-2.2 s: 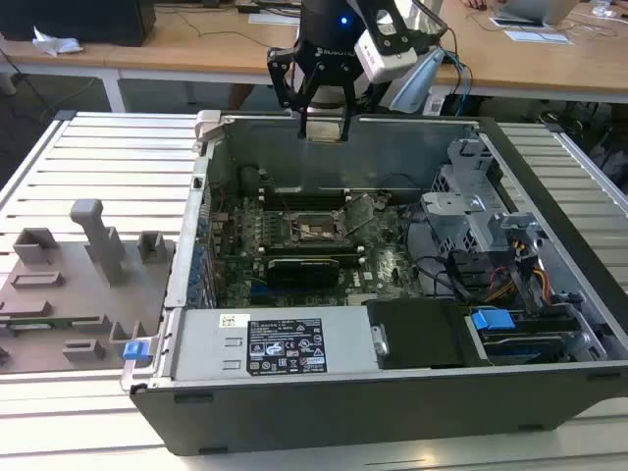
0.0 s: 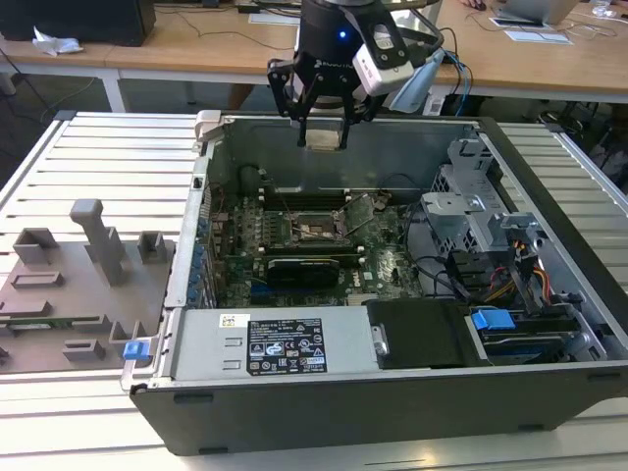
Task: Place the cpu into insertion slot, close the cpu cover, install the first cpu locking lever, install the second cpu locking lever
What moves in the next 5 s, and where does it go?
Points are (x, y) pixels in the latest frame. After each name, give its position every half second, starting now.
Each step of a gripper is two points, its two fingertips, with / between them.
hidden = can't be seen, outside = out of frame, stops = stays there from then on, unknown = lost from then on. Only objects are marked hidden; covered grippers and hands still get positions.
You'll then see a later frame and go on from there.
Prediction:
silver square cpu: (323, 140) (323, 141) (322, 143) (322, 145) (322, 148) (322, 153) (323, 157) (323, 161) (324, 165) (324, 171) (324, 177)
gripper: (339, 146)/(304, 144) (339, 147)/(304, 145) (338, 148)/(304, 147) (338, 151)/(304, 149) (338, 153)/(304, 152) (338, 158)/(304, 157) (339, 162)/(306, 161) (339, 166)/(306, 165) (340, 169)/(307, 168) (339, 174)/(307, 173) (339, 180)/(308, 179)

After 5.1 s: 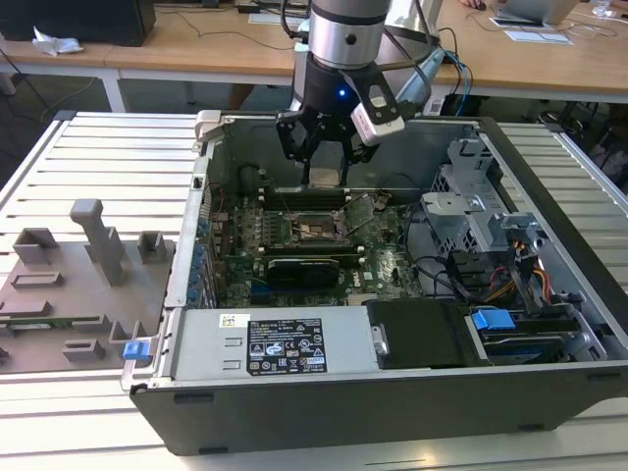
silver square cpu: (324, 179) (324, 183) (324, 188) (324, 192) stops
gripper: (339, 182)/(308, 181) (339, 189)/(309, 188) (339, 194)/(309, 193) (339, 196)/(309, 195) (339, 196)/(309, 195) (339, 199)/(309, 196) (339, 200)/(309, 196) stops

